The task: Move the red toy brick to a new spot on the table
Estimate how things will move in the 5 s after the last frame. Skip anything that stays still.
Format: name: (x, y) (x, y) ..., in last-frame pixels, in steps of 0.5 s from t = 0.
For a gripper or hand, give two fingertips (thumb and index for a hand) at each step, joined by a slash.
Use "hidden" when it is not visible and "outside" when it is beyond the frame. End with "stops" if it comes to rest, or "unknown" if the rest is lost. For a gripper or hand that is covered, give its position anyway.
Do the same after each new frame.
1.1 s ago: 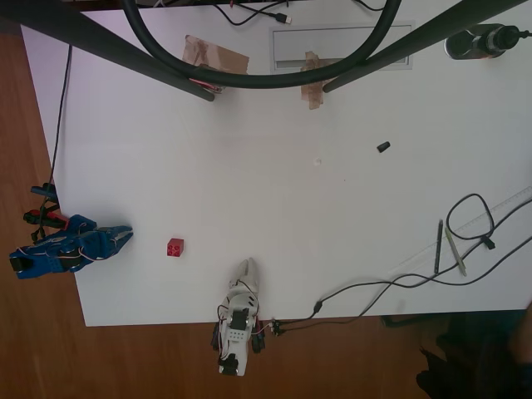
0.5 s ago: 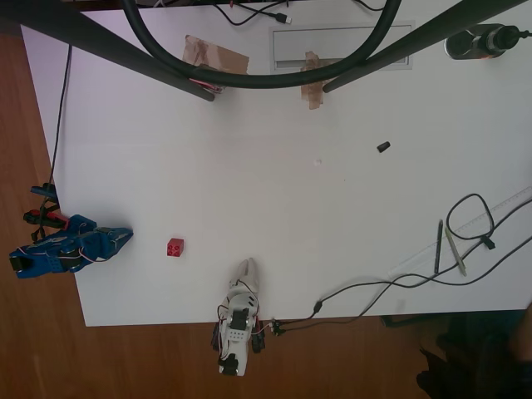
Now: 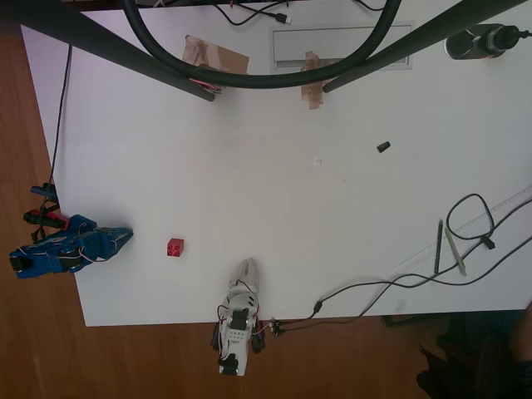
red toy brick: (175, 248) (175, 248) (175, 248) (175, 248) (175, 248) (175, 247) (175, 251) (162, 285) (117, 322) (106, 318) (106, 318)
human hand: outside outside outside outside outside outside outside (88, 28)/(80, 23) (38, 64)/(28, 69) (35, 62)/(24, 68) outside
gripper: (135, 231)/(135, 231) (135, 231)/(135, 231) (135, 231)/(135, 231) (151, 246)/(151, 246) (173, 255)/(179, 242) (175, 258)/(182, 243) (178, 250)/(181, 243) (169, 294)/(177, 290) (108, 330)/(118, 332) (98, 324)/(113, 327) (144, 286)/(146, 284)

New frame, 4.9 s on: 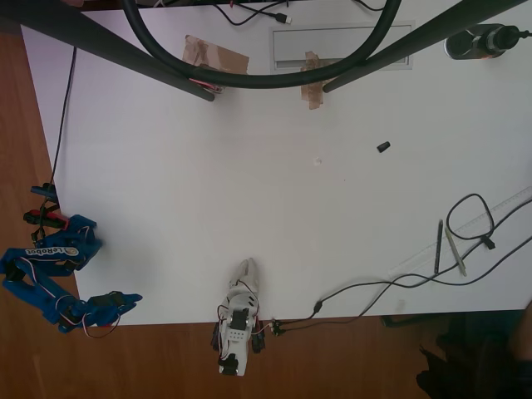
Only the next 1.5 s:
gripper: (138, 313)/(144, 310) (134, 235)/(134, 235) (136, 231)/(136, 230) (136, 231)/(136, 229)

